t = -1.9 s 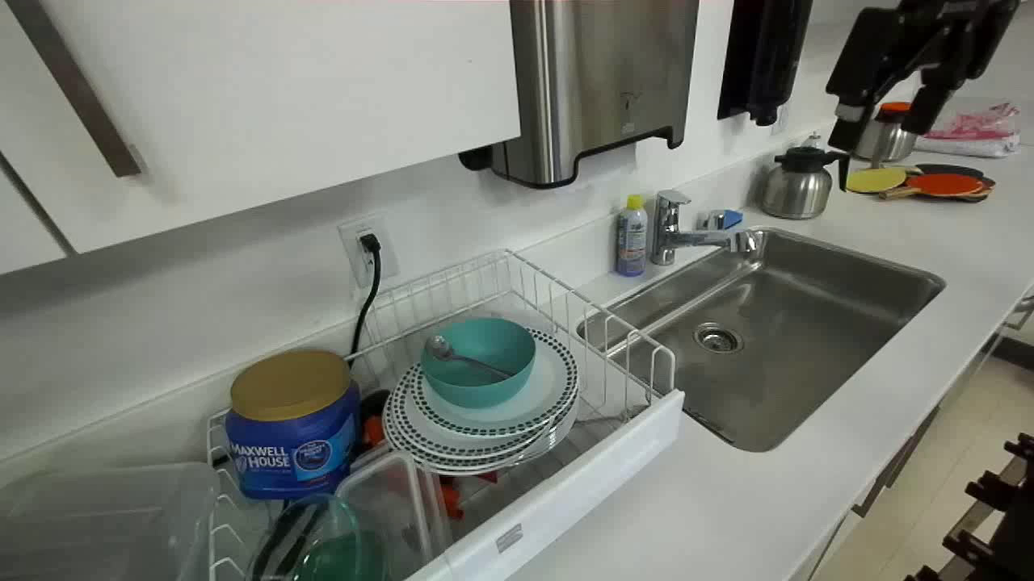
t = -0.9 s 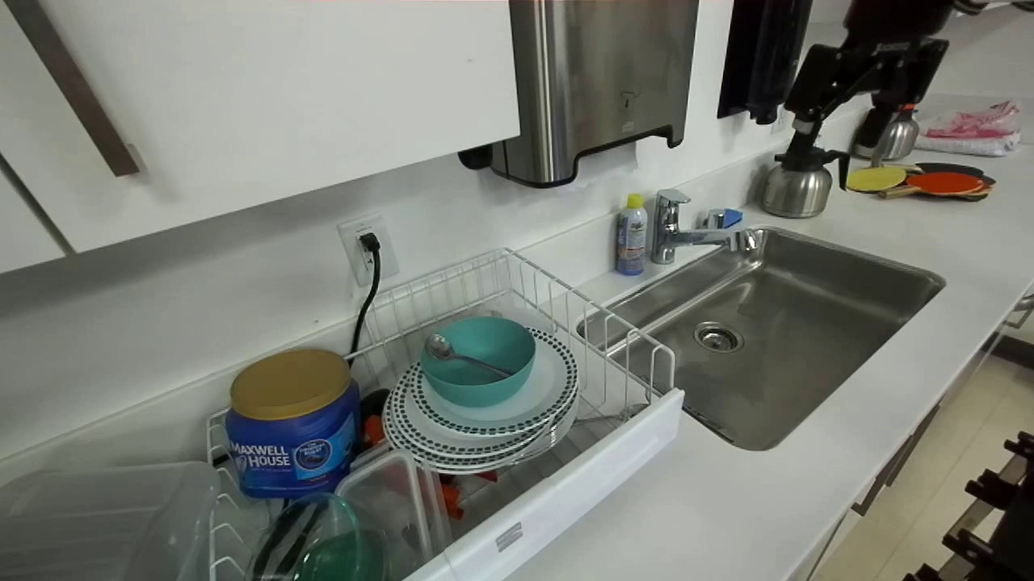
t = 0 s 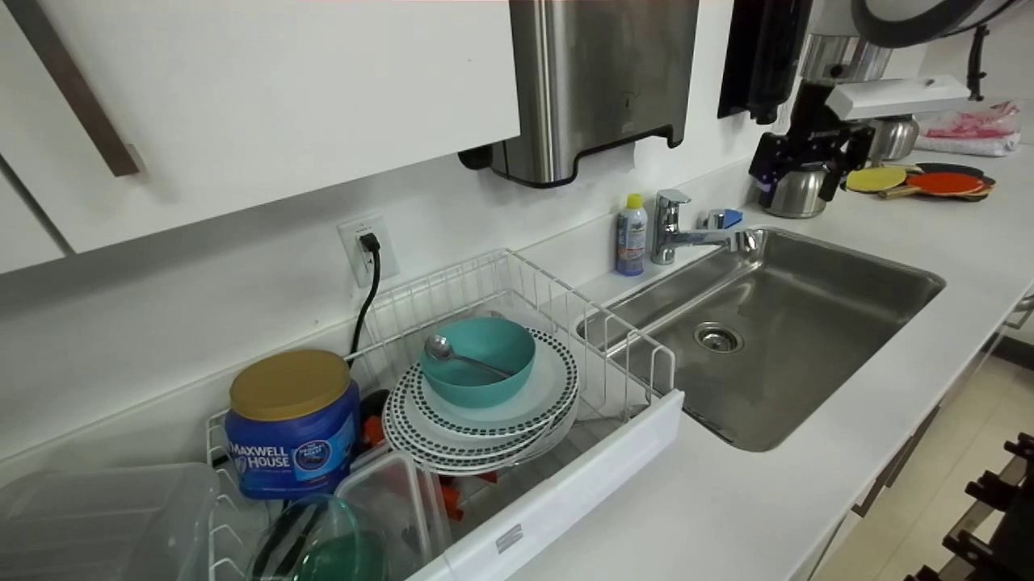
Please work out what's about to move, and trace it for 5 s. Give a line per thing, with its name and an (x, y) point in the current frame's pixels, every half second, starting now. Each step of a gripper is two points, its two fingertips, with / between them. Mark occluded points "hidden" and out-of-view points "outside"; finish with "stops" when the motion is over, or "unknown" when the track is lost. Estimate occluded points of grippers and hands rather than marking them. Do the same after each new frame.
gripper: (819, 199)/(765, 206) (794, 193)/(742, 198) (776, 189)/(730, 195) (757, 206)/(716, 216) (756, 218)/(717, 230) (758, 221)/(719, 234) (755, 233)/(724, 242) (746, 236)/(727, 243) (755, 231)/(741, 239) (762, 228)/(750, 236) (768, 222)/(759, 230)

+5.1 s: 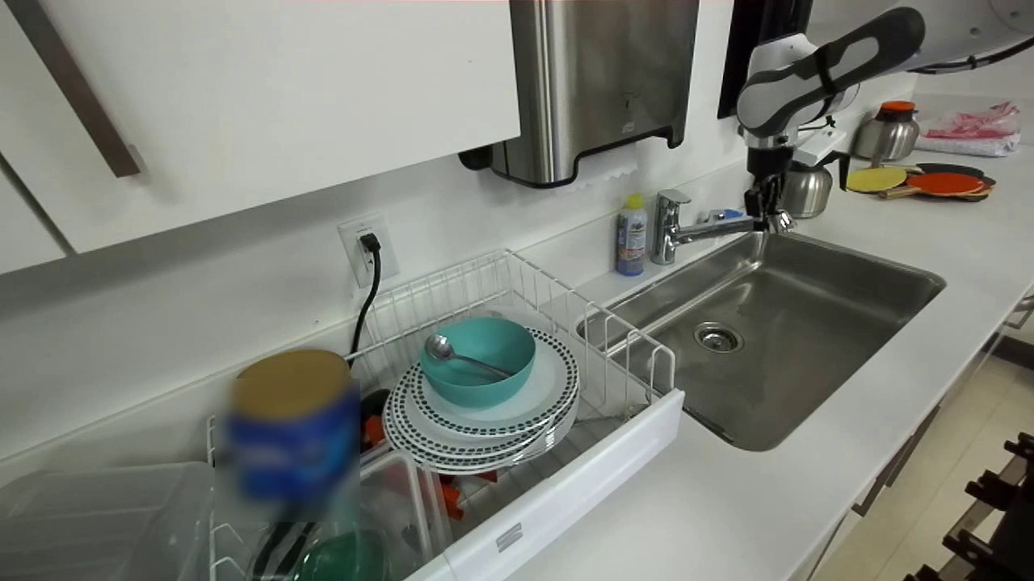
gripper: (768, 221)/(759, 230) (769, 218)/(762, 227) (768, 218)/(761, 227) (768, 218)/(761, 227) (775, 213)/(763, 225) (772, 214)/(766, 223) (768, 205)/(767, 214) (768, 197)/(767, 211) (780, 182)/(778, 199) (805, 160)/(800, 172) (813, 149)/(789, 157)

